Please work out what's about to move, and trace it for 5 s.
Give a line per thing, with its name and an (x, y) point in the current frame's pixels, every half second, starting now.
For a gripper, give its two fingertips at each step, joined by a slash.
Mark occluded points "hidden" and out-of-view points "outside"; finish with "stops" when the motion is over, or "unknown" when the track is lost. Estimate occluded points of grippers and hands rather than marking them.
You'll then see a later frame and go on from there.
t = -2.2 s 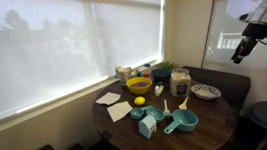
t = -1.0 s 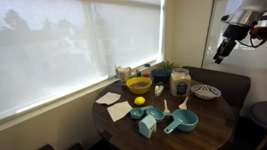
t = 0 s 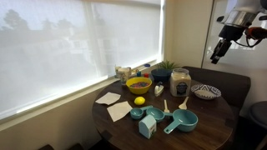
gripper: (212, 60)/(213, 63) (205, 59)/(203, 62) (194, 60)/(192, 61) (185, 65)/(184, 66) (185, 69)/(184, 70) (185, 71)/(184, 72) (185, 73)/(183, 74) (183, 75)/(182, 76) (181, 76)/(181, 77) (180, 75)/(180, 75) (180, 66)/(180, 66)

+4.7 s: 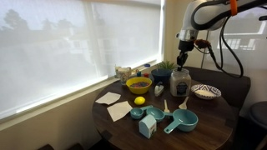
gripper: (180, 71)/(179, 71) (181, 63)/(180, 63) (180, 65)/(180, 65) (179, 68)/(179, 68) (181, 79)/(181, 79) (185, 100)/(184, 100) (187, 105)/(186, 106) (191, 107)/(190, 107) (192, 104)/(191, 105) (191, 104)/(191, 104) (188, 103)/(187, 103)

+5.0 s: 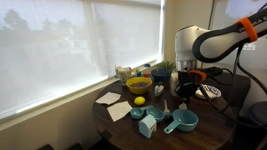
gripper: (188, 103)/(187, 103) (186, 105)/(185, 105) (185, 106)/(184, 106) (185, 106)/(184, 106) (185, 106)/(184, 106) (186, 105)/(182, 106) (186, 104)/(180, 106) (187, 101)/(179, 104) (189, 96)/(177, 100) (196, 83)/(182, 85) (209, 66)/(195, 68)

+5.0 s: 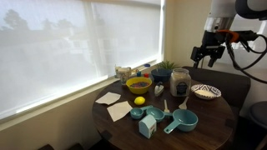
gripper: (209, 66)/(195, 68) (197, 60)/(191, 61) (192, 61)/(191, 61) (187, 66)/(187, 66) (185, 68)/(180, 69) (179, 70)/(177, 70) (180, 72)/(175, 73) (179, 73)/(175, 74) (182, 75)/(177, 77) (179, 77)/(178, 77) (179, 77)/(178, 77)

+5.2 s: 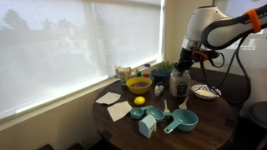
gripper: (180, 76)/(179, 76) (182, 69)/(182, 69) (183, 65)/(183, 65) (183, 64)/(182, 64) (182, 66)/(181, 66) (187, 80)/(186, 80) (190, 94)/(190, 94) (191, 100)/(191, 100) (186, 100)/(186, 100) (186, 103)/(185, 103) (185, 104)/(185, 104)

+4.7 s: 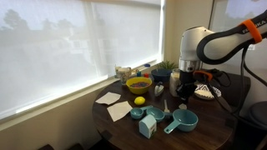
gripper: (185, 103)/(185, 104) (185, 104)/(184, 104) (184, 104)/(183, 105) (185, 104)/(182, 105) (185, 103)/(180, 105) (189, 99)/(177, 103) (190, 98)/(177, 102) (194, 101)/(178, 103) (195, 103)/(179, 103) (194, 104)/(180, 103) (191, 104)/(181, 103)

